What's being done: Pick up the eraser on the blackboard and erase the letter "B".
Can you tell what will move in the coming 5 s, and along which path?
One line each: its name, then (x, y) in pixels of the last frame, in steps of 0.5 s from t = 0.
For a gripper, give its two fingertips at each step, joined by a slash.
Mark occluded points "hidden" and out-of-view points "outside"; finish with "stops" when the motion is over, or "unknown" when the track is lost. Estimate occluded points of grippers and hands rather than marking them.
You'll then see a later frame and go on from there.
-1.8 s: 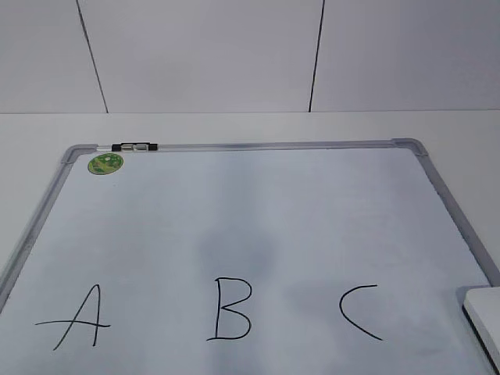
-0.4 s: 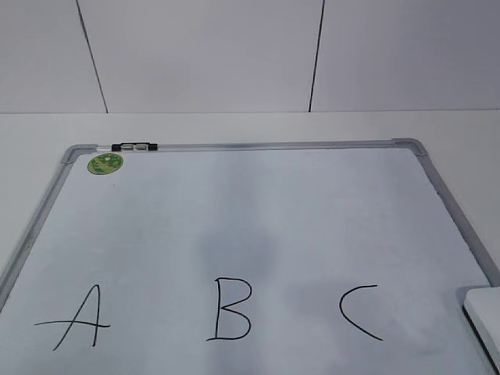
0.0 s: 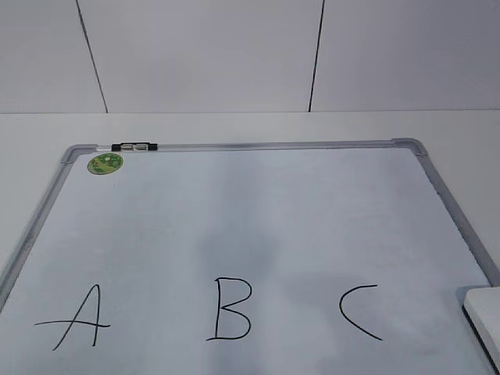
robot's left gripper: outside outside outside outside outside/(4, 200) (17, 226)/(36, 225) (36, 221)/(54, 222) (38, 233)/(56, 234) (39, 230)/(57, 231) (33, 230)/(51, 230) (33, 230)/(46, 230)

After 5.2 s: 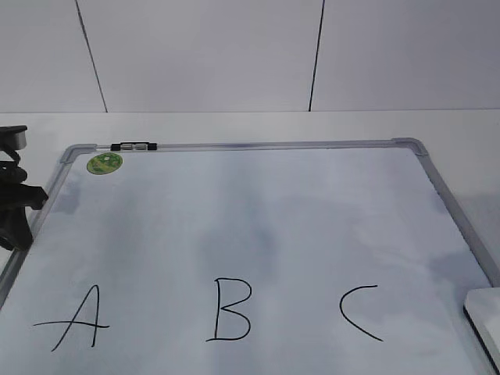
white eraser: (498, 338) (498, 338) (498, 338) (498, 338) (498, 338) (498, 338) (498, 338) (498, 339) (498, 340) (498, 341) (498, 324)
robot's right gripper: outside outside outside outside outside (495, 349)/outside (489, 364)/outside (492, 363)/outside (494, 363)/outside (495, 370)/outside (498, 353)/outside

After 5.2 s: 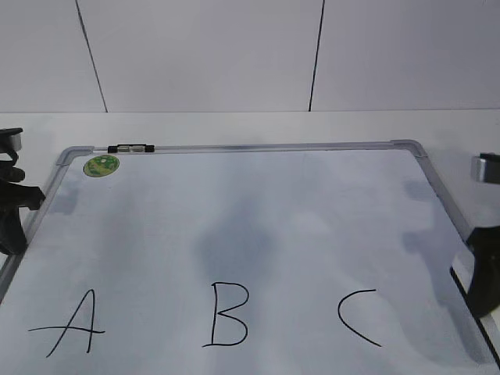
white eraser: (498, 311) (455, 271) (363, 288) (276, 296) (252, 319) (227, 342) (197, 372) (199, 370) (210, 356) (250, 302) (261, 272)
robot's left gripper: (37, 235)/(40, 235) (37, 235)/(40, 235) (36, 237)/(40, 237) (35, 239)/(39, 239) (35, 239)/(38, 239) (33, 240)/(36, 240) stops
robot's right gripper: (486, 327)/outside (428, 269)/(475, 269) (324, 287)/(365, 267) (242, 304)/(283, 282) (239, 325)/(277, 302) (198, 368)/(238, 332) outside outside outside/(215, 359) (227, 312)/(266, 292) (238, 285)/(276, 268)

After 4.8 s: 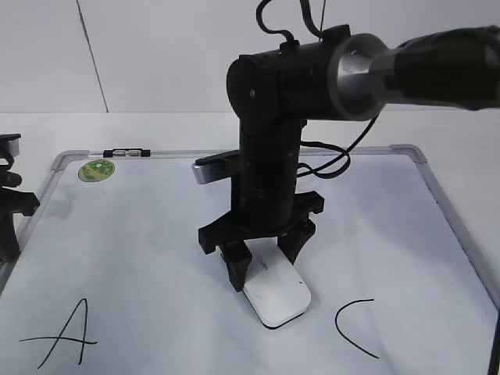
white eraser: (267, 281) (252, 259) (215, 250) (207, 299) (198, 348) (213, 331) (247, 292) (272, 254) (287, 217) (374, 205) (452, 194)
robot's right gripper: (243, 291)/(280, 273) (223, 263)/(260, 248) (180, 253)/(221, 233) (109, 373)/(159, 330) outside/(191, 343) outside/(199, 337) (226, 292)/(262, 270) (240, 267)/(275, 249) (259, 225)/(292, 207) (330, 180)/(367, 169) (418, 196)/(461, 191)

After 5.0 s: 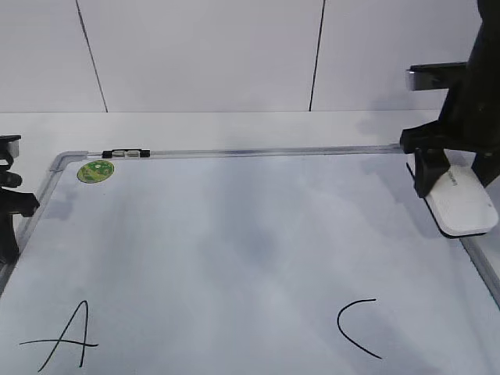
white eraser: (452, 194) (444, 209) (444, 226) stops
robot's left gripper: (31, 244)/(35, 244) (32, 244)/(36, 244) (32, 244)/(37, 244) (32, 244)/(37, 244) (33, 244)/(38, 244) (33, 245)/(38, 244) (30, 246)/(43, 245) (18, 235)/(39, 234) outside outside outside
robot's right gripper: (418, 196)/(461, 191) (417, 210)/(455, 209) (417, 231)/(454, 230) (417, 232)/(454, 231) (413, 230)/(459, 231) (406, 191)/(453, 193) (415, 151)/(461, 155) (433, 108)/(483, 113) (489, 69)/outside outside outside

